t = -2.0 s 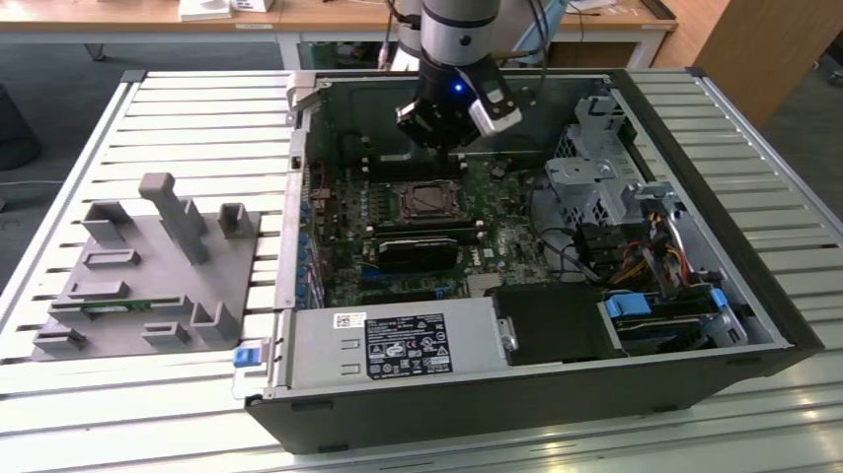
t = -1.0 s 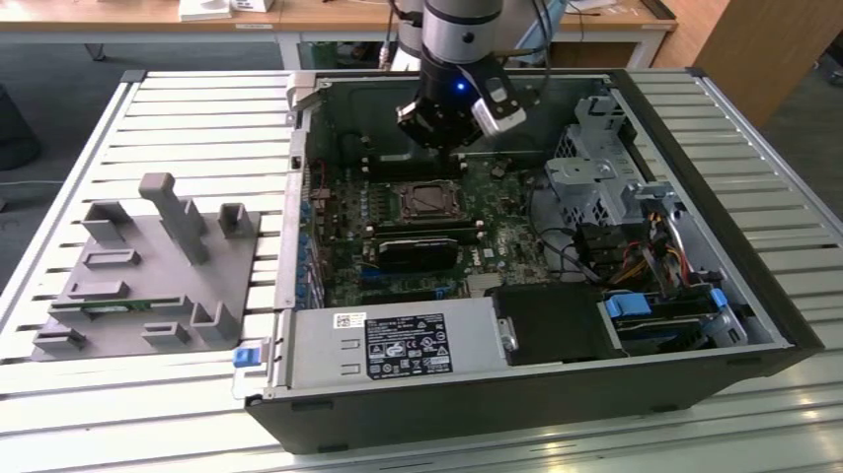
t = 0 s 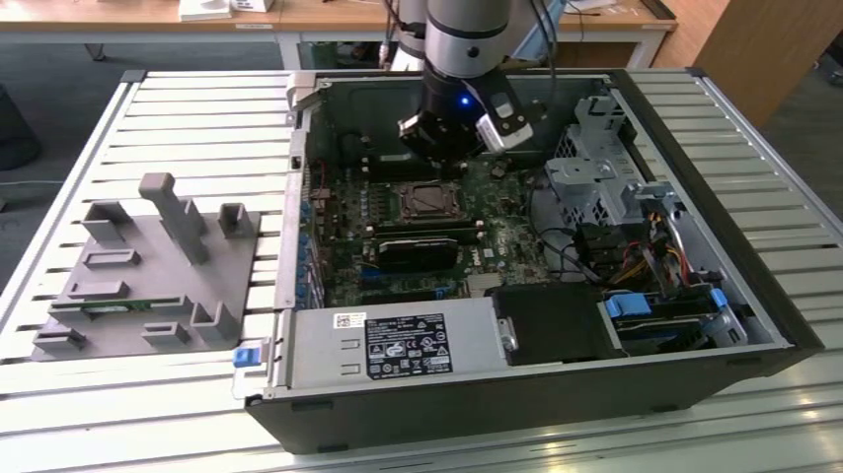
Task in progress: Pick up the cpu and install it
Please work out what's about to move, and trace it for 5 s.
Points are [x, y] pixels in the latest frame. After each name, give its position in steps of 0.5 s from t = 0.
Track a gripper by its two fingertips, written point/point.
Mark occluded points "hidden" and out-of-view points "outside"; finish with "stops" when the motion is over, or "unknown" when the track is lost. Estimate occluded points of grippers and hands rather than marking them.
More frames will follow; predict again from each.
gripper: [444, 185]/[443, 185] [445, 192]/[444, 192] [443, 195]/[442, 195] [443, 201]/[442, 201] [438, 205]/[438, 205] [435, 210]/[435, 210] [427, 212]/[427, 212] [422, 215]/[421, 215] [420, 222]/[419, 222] stops

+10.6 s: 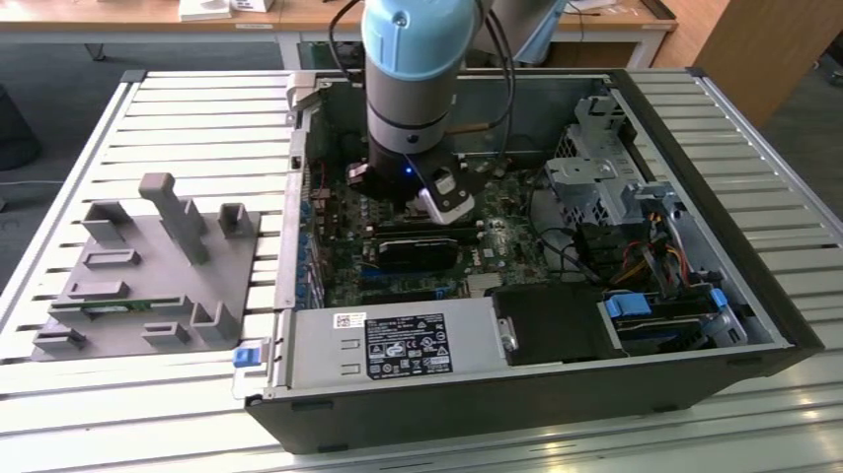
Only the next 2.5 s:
gripper: [399, 213]/[399, 213] [399, 208]/[399, 208] [399, 203]/[399, 203] [399, 200]/[399, 200] [399, 194]/[399, 194] [399, 188]/[399, 188]

